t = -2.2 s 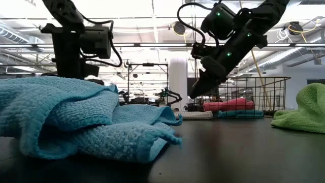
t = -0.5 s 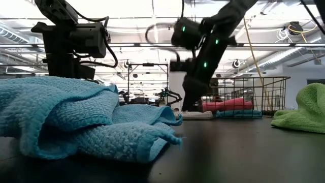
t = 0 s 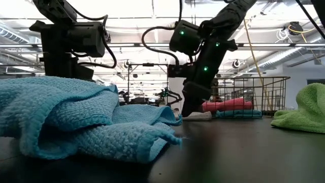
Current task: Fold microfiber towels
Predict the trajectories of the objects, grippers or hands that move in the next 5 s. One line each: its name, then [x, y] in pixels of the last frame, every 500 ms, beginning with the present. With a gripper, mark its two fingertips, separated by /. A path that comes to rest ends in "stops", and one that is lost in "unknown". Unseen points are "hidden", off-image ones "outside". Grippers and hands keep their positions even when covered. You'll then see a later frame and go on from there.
beige microfiber towel: [148, 116] [154, 117] [158, 117] stops
robot's left gripper: [64, 118]/[65, 118] [58, 119]/[58, 119] [96, 97]/[96, 97] [81, 116]/[81, 116] [61, 126]/[62, 126] [74, 112]/[74, 112] [88, 104]/[89, 104] [107, 100]/[109, 99] stops
robot's right gripper: [185, 122]/[185, 122] [197, 125]/[197, 125] [185, 92]/[185, 92] [177, 75]/[177, 75] [177, 75]/[177, 75] [185, 81]/[185, 81] [222, 96]/[222, 96] [249, 108]/[251, 107] [239, 103]/[245, 106] [227, 96]/[234, 100] [238, 114]/[245, 119]

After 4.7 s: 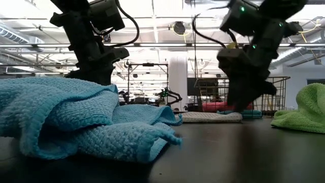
beige microfiber towel: [160, 117] [160, 117] [160, 117] [160, 117] [161, 117] [162, 116] [167, 114] [170, 112] [172, 108] [178, 103] [171, 99]
robot's left gripper: [108, 99]/[111, 99] [108, 99]/[111, 98] [108, 99]/[111, 98] [111, 98]/[113, 98] [111, 98]/[113, 98] [111, 98]/[113, 98] [105, 100]/[107, 99] [87, 122]/[89, 122] [98, 128]/[100, 128] [121, 120]/[123, 119] [121, 119]/[123, 118]
robot's right gripper: [229, 106]/[236, 111] [234, 113]/[242, 117] [232, 116]/[240, 120] [227, 119]/[235, 123] [232, 122]/[232, 122] [232, 107]/[232, 107] [243, 99]/[244, 99] [237, 86]/[237, 86] [215, 70]/[215, 70] [198, 57]/[198, 57] [161, 50]/[161, 50]

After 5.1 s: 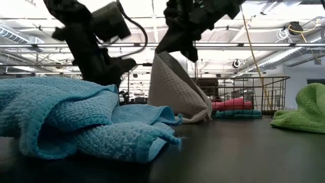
beige microfiber towel: [169, 98] [166, 98] [155, 99] [147, 104] [149, 109] [150, 112] stops
robot's left gripper: [117, 115]/[120, 114] [96, 91]/[99, 90] [96, 92]/[98, 92] [96, 92]/[98, 91] [97, 92]/[99, 91] [97, 92]/[99, 91] [97, 92]/[99, 91] [97, 91]/[100, 91] [98, 91]/[101, 90] [97, 107]/[100, 106] [102, 118]/[104, 118]
robot's right gripper: [157, 52]/[157, 52] [150, 51]/[150, 51] [136, 55]/[136, 55] [125, 70]/[126, 71] [146, 56]/[148, 64] [188, 80]/[188, 85] [195, 105]/[199, 110] [193, 107]/[197, 112] [187, 105]/[192, 110] [183, 112]/[188, 117] [177, 92]/[177, 92]

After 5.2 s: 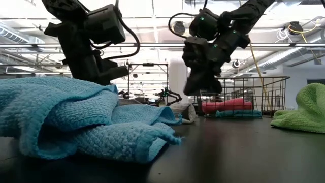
beige microfiber towel: [150, 112] [150, 112] [150, 112] [151, 112] [155, 107] [157, 112] [157, 110] [159, 110] [161, 110] stops
robot's left gripper: [103, 118]/[106, 118] [105, 118]/[108, 117] [106, 117]/[108, 117] [105, 118]/[108, 117] [112, 115]/[114, 114] [118, 113]/[120, 112] [133, 104]/[135, 103] [132, 105]/[134, 103] [130, 106]/[133, 105] [132, 101]/[134, 100] [134, 85]/[136, 83]
robot's right gripper: [185, 93]/[186, 94] [196, 106]/[201, 111] [185, 112]/[192, 119] [189, 113]/[189, 114] [180, 83]/[180, 83] [204, 100]/[204, 100] [194, 94]/[194, 94] [193, 90]/[196, 95] [195, 90]/[196, 91] [170, 70]/[170, 70] [152, 72]/[153, 75]

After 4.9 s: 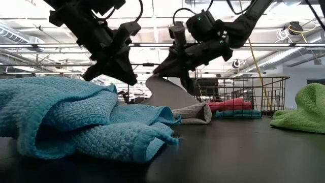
beige microfiber towel: [161, 106] [158, 114] [158, 114] [158, 114] [159, 114] [160, 113] [160, 113] [160, 113] [161, 113] [164, 113] [166, 113]
robot's left gripper: [135, 84]/[137, 82] [110, 100]/[112, 99] [104, 104]/[107, 103] [121, 109]/[127, 106] [110, 114]/[119, 110] [124, 117]/[133, 112] [132, 105]/[134, 104] [124, 109]/[127, 107] [117, 115]/[126, 111] [124, 114]/[131, 109] [139, 105]/[140, 104]
robot's right gripper: [154, 72]/[154, 74] [150, 63]/[153, 72] [151, 58]/[153, 69] [151, 57]/[153, 69] [151, 56]/[153, 68] [151, 57]/[153, 69] [152, 59]/[154, 71] [152, 59]/[154, 71] [152, 59]/[154, 71] [153, 60]/[155, 72] [155, 64]/[157, 76]

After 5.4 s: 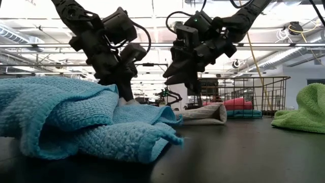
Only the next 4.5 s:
beige microfiber towel: [169, 113] [162, 112] [152, 113] [152, 114] [152, 114] [152, 114] [152, 114] [150, 113] [147, 110] [151, 112]
robot's left gripper: [132, 106]/[132, 105] [124, 93]/[125, 92] [119, 100]/[120, 99] [119, 101]/[125, 97] [111, 105]/[115, 103] [111, 113]/[120, 109] [116, 110]/[117, 110] [118, 97]/[119, 97] [122, 99]/[123, 98] [123, 101]/[130, 97]

